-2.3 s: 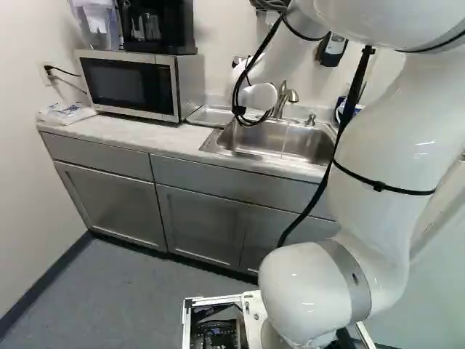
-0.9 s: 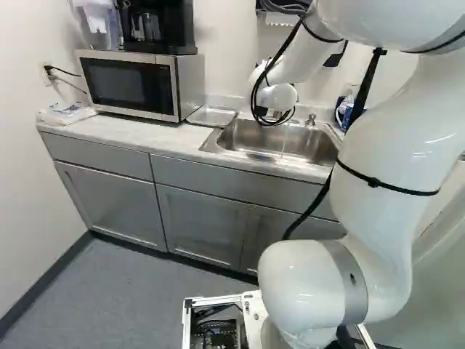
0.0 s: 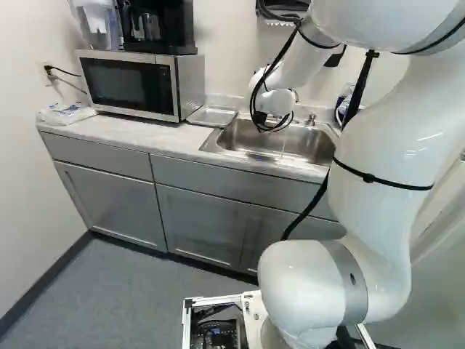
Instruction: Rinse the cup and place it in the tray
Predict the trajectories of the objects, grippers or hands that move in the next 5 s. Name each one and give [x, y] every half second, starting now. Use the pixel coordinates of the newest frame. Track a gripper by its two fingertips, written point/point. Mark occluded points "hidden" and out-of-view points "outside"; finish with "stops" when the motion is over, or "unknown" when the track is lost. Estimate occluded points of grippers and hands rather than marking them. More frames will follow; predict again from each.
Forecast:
small white cup: [273, 111] [274, 116] [276, 124] [277, 131] [276, 134] [276, 135] [275, 136] [277, 137] [280, 138] [290, 139] [295, 140]
robot gripper: [264, 106]/[283, 108] [265, 111]/[283, 113] [267, 118]/[286, 120] [267, 125]/[287, 127] [267, 127]/[287, 130] [267, 129]/[286, 131] [266, 130]/[286, 132] [267, 131]/[287, 133] [271, 131]/[290, 133] [280, 132]/[300, 135] [286, 133]/[305, 135]

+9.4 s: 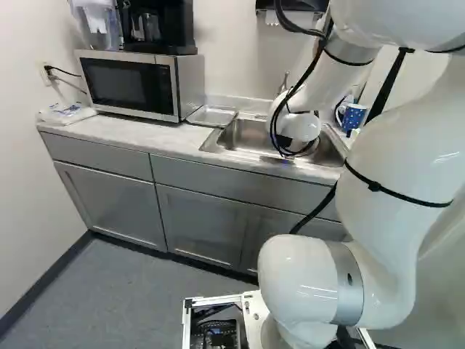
small white cup: [295, 140] [295, 140] [295, 140] [295, 140] [295, 140] [295, 140] [290, 139] [282, 138] [274, 134] [268, 129] [269, 121]
robot gripper: [286, 133]/[305, 135] [286, 133]/[305, 135] [286, 133]/[305, 135] [286, 133]/[305, 135] [286, 133]/[305, 135] [286, 133]/[305, 135] [281, 132]/[300, 135] [272, 131]/[292, 133] [265, 128]/[285, 130] [259, 122]/[278, 124] [259, 115]/[279, 117]

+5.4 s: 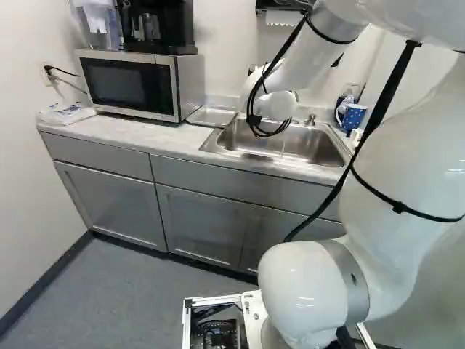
robot gripper: [260, 108]/[280, 111] [260, 104]/[280, 106] [260, 103]/[280, 107] [261, 101]/[279, 109] [262, 99]/[278, 111] [263, 98]/[276, 112] [266, 97]/[274, 113] [268, 96]/[271, 114] [271, 96]/[269, 114] stops

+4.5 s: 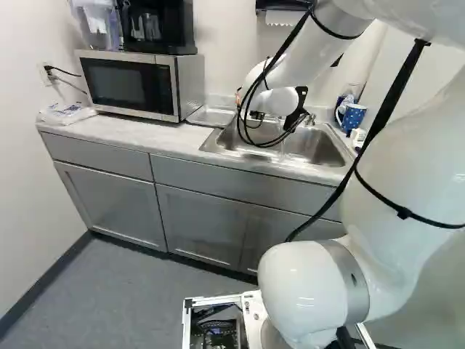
robot gripper: [273, 96]/[267, 114] [273, 96]/[267, 114] [273, 96]/[267, 114] [273, 96]/[267, 114] [273, 96]/[267, 114] [271, 96]/[269, 114] [267, 97]/[273, 114] [264, 98]/[276, 113] [262, 99]/[278, 111] [261, 101]/[279, 109] [260, 103]/[279, 107]

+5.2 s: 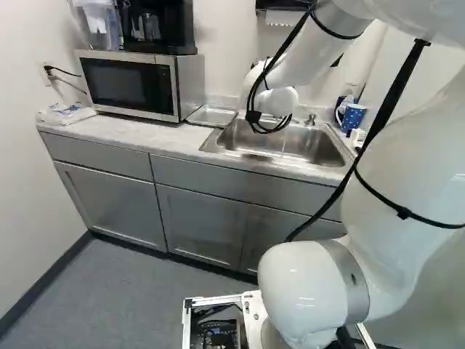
small white cup: [269, 110] [270, 110] [268, 108] [260, 102] [249, 98] [239, 96] [230, 95] [224, 96] [220, 101] [218, 106] [218, 108]
robot gripper: [260, 103]/[280, 107] [260, 104]/[280, 106] [259, 102]/[278, 104] [250, 96]/[269, 98] [240, 92]/[259, 94] [230, 91]/[249, 93] [220, 89]/[239, 91] [215, 90]/[232, 92] [212, 95]/[229, 97] [210, 100]/[227, 103] [207, 101]/[229, 104]

